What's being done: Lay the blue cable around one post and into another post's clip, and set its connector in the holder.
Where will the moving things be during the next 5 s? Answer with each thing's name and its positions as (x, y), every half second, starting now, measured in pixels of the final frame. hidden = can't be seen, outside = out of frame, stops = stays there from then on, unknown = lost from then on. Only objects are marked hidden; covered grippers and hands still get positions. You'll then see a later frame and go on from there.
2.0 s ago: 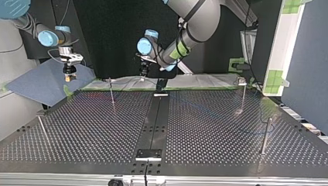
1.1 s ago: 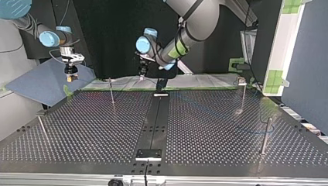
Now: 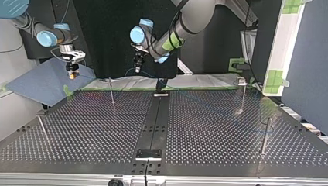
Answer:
blue cable with connector: (197, 103) (197, 105) (199, 104) (201, 102) (202, 101) stops
robot's left gripper: (137, 71) (138, 72) (140, 76) (140, 77) (141, 77) (137, 74) (130, 68) (122, 67) (118, 71) (124, 69) (127, 66)

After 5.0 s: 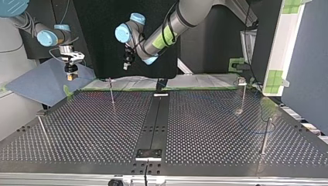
robot's left gripper: (127, 66) (129, 68) (132, 68) (129, 68) (129, 68) (129, 67) (129, 67) (129, 67) (129, 68) (131, 69) (137, 72)

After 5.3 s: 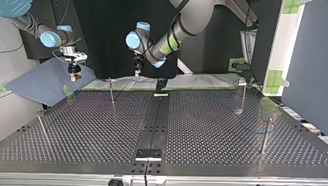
robot's left gripper: (138, 74) (140, 72) (133, 73) (133, 76) (135, 76) (137, 76) (133, 73) (131, 78) (133, 79) stops

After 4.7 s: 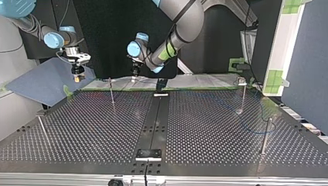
robot's left gripper: (134, 80) (133, 81) (134, 82) (135, 83) (134, 83) (135, 85) (136, 86) (136, 86) (135, 85) (135, 84) (129, 83)

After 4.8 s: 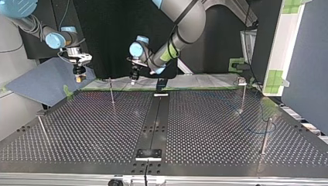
robot's left gripper: (132, 84) (121, 77) (121, 71) (121, 68) (120, 65) (120, 71) (122, 75) (125, 80) (127, 81) stops
robot's right gripper: (81, 79) (80, 78) (80, 76) (78, 72) (71, 72) (67, 74) (74, 77) stops

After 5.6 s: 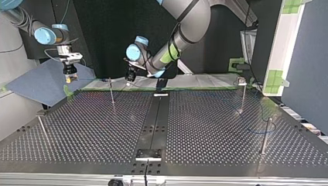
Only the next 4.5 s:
robot's left gripper: (128, 85) (129, 87) (130, 85) (128, 84) (124, 80) (119, 75) (114, 72) stops

